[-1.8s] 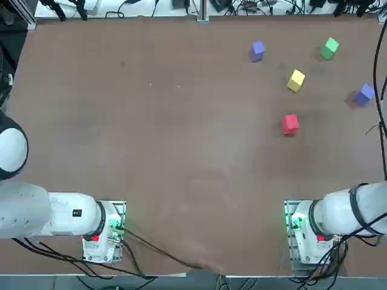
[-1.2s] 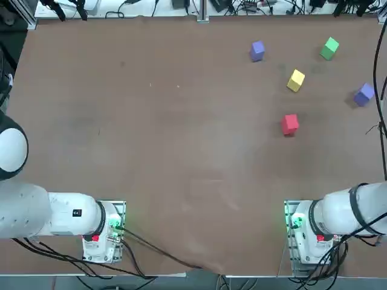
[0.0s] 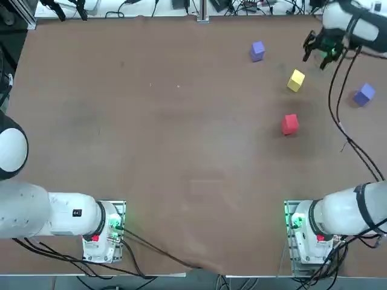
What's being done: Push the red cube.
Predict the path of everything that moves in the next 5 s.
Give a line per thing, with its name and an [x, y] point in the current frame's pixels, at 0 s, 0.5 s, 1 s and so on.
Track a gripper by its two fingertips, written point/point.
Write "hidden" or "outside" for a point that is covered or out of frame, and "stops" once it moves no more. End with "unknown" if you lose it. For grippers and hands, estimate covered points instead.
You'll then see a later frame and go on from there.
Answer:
red cube: [290, 124] [290, 124] [290, 124] [290, 124] [290, 124] [290, 124] [290, 124] [289, 124] [291, 124] [298, 125] [309, 125]
right gripper: [304, 60]/[322, 69] [298, 75]/[310, 88] [291, 85]/[300, 97] [286, 96]/[291, 107] [280, 107]/[284, 119] [277, 119]/[281, 130] [278, 122]/[282, 133] [279, 123]/[283, 133] [281, 124]/[285, 134] [288, 124]/[291, 134] [299, 124]/[302, 135]

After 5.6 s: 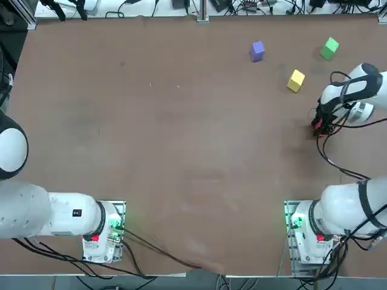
red cube: [322, 126] [332, 128] [341, 129] [351, 133] [358, 133] [361, 130] [365, 129] [368, 129] stops
right gripper: [313, 124]/[316, 135] [322, 127]/[326, 138] [331, 129]/[334, 140] [340, 132]/[344, 143] [347, 133]/[352, 145] [350, 130]/[355, 142] [353, 127]/[359, 139] [353, 126]/[360, 142] [351, 120]/[361, 139] [347, 89]/[362, 105] [344, 61]/[364, 71]

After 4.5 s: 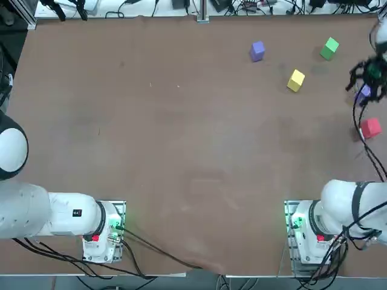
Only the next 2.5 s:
right gripper: [347, 89]/[362, 105] [344, 61]/[364, 71] [338, 36]/[358, 42] [331, 18]/[353, 20] [327, 12]/[348, 14] [325, 13]/[345, 14]

